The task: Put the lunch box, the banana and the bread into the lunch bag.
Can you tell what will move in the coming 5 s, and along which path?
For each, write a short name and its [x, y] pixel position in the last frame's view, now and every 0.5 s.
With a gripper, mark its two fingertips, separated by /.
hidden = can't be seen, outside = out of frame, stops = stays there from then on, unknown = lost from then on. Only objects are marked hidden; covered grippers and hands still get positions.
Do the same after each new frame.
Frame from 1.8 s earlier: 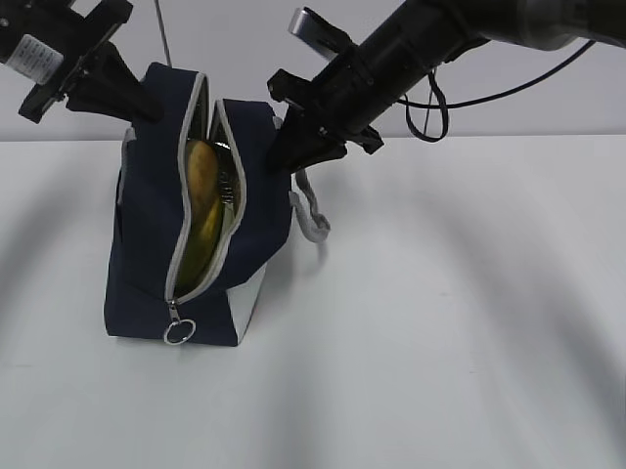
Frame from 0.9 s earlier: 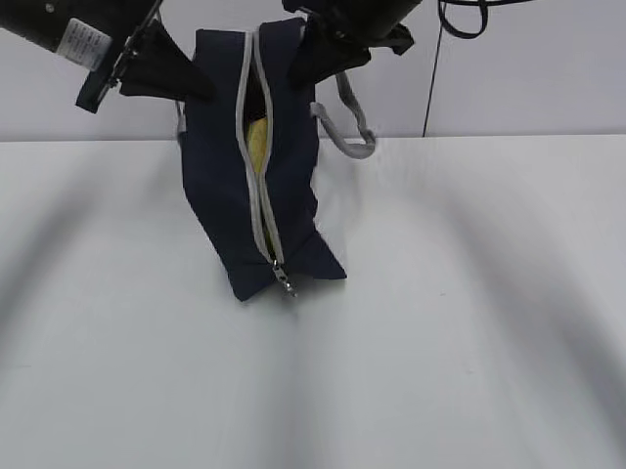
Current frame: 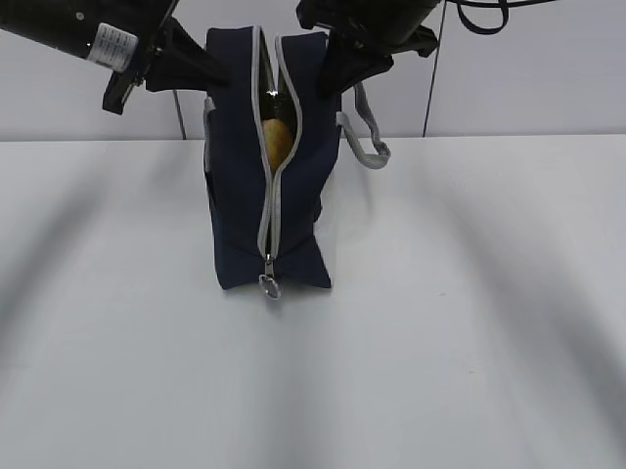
navy lunch bag: [272, 158] [283, 164] [294, 170] [293, 172] stops
robot's left gripper: [232, 82]/[232, 82] [242, 84]/[242, 84] [242, 92]/[242, 92] [242, 104]/[243, 103] [227, 115]/[248, 85] [158, 80]/[188, 55] [113, 27]/[152, 8] [62, 103]/[103, 92] [61, 176]/[103, 168] [69, 159]/[111, 151] [71, 144]/[113, 136]
robot's right gripper: [321, 94]/[322, 94] [324, 88]/[325, 88] [334, 115]/[335, 115] [333, 115]/[336, 115] [321, 115]/[361, 114] [342, 32]/[389, 33] [414, 63]/[462, 51] [448, 157]/[492, 134] [453, 248]/[492, 212] [458, 219]/[505, 189] [412, 217]/[460, 183]

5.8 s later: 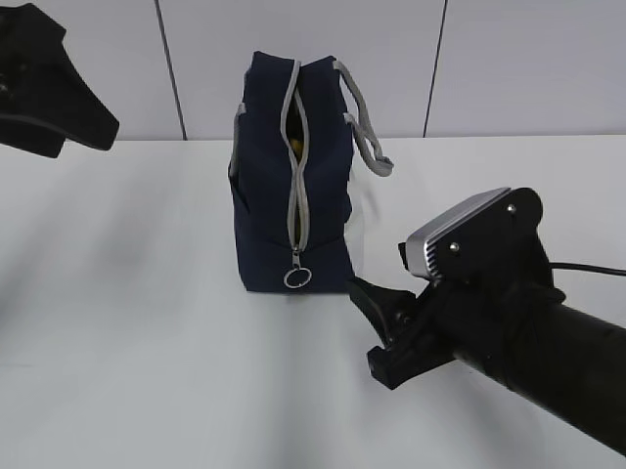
robot's right gripper: [351, 299]/[393, 265] [319, 319]/[358, 287] [345, 288]/[377, 259] [309, 328]/[335, 294] [289, 322]/[313, 289] [284, 312]/[308, 280] [281, 316]/[304, 284] [274, 308]/[297, 277] [276, 300]/[294, 277] [293, 287]/[300, 280] [296, 285]/[296, 285]

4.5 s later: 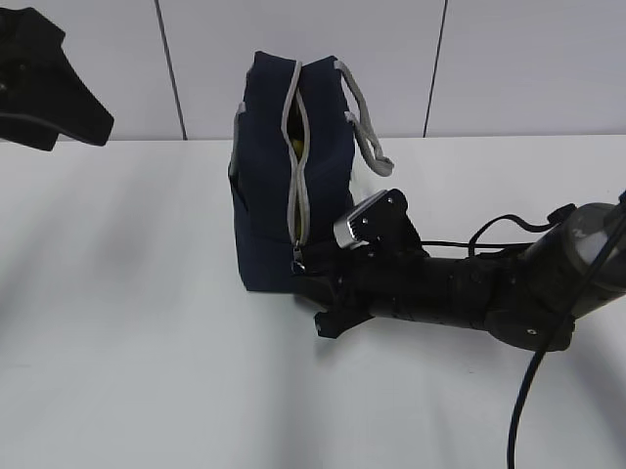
robot's right gripper: [292, 288]/[300, 280] [296, 285]/[296, 284] [293, 291]/[293, 291] [292, 289]/[292, 289] [291, 287]/[291, 287] [290, 288]/[291, 287] [287, 276]/[289, 274] [289, 277]/[289, 276] [287, 287]/[287, 287] [289, 281]/[289, 281] [293, 270]/[293, 270]

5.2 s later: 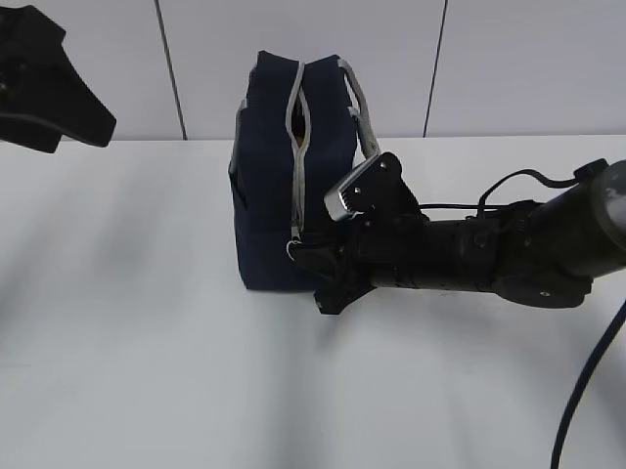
robot's right gripper: [295, 260]/[295, 260] [298, 263]/[298, 263] [296, 265]/[296, 265] [288, 268]/[288, 268] [289, 274]/[289, 274] [289, 268]/[289, 268] [295, 263]/[295, 263] [290, 262]/[290, 262] [296, 264]/[296, 264] [306, 264]/[306, 264] [307, 261]/[307, 261]

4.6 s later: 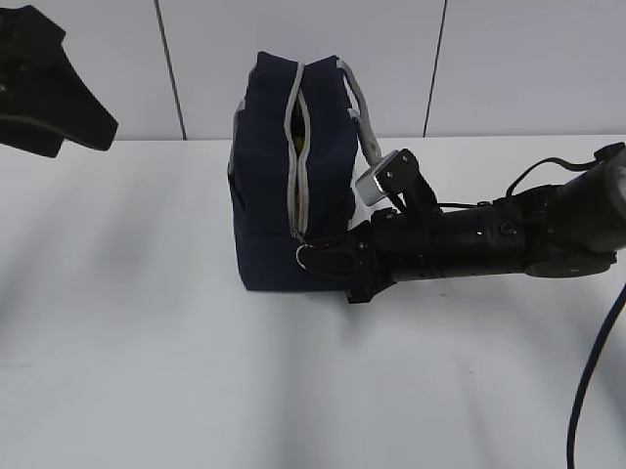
navy lunch bag: [294, 174] [295, 174] [295, 174] [296, 173] [299, 170] [298, 168] [295, 164] [294, 155] stops
robot's left gripper: [68, 144]/[110, 137] [68, 142]/[111, 135] [71, 138]/[113, 130] [71, 138]/[113, 130] [73, 130]/[115, 122] [92, 138]/[133, 133] [144, 126]/[176, 124] [193, 127]/[220, 126] [207, 125]/[233, 125] [222, 131]/[248, 129] [223, 123]/[248, 124]
robot's right gripper: [305, 264]/[305, 264] [312, 258]/[312, 258] [319, 249]/[319, 249] [307, 240]/[307, 240] [296, 202]/[296, 202] [286, 157]/[286, 157] [283, 99]/[283, 99] [290, 70]/[290, 70] [287, 30]/[287, 30] [300, 33]/[300, 33] [283, 38]/[283, 38]

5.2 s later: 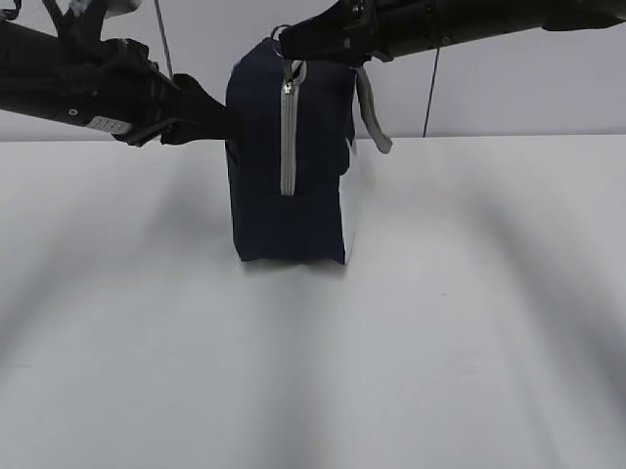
navy lunch bag: [291, 152] [291, 152] [291, 152] [292, 152] [294, 153] [296, 153] [298, 158] [298, 172] [292, 175] [287, 178] [286, 180]
robot's left gripper: [218, 124]/[244, 126] [223, 107]/[245, 108] [235, 113]/[253, 114] [239, 117]/[256, 118] [248, 121]/[262, 121] [263, 120]/[264, 120] [266, 136]/[267, 136] [271, 162]/[271, 162] [256, 166]/[257, 166] [254, 172]/[254, 172] [252, 178]/[253, 178]
robot's right gripper: [283, 44]/[283, 44] [283, 44]/[283, 44] [283, 44]/[283, 44] [283, 45]/[283, 45] [284, 45]/[284, 45] [283, 45]/[283, 45] [287, 41]/[287, 41] [290, 37]/[290, 37] [280, 18]/[280, 18] [280, 16]/[280, 16] [279, 7]/[279, 7]

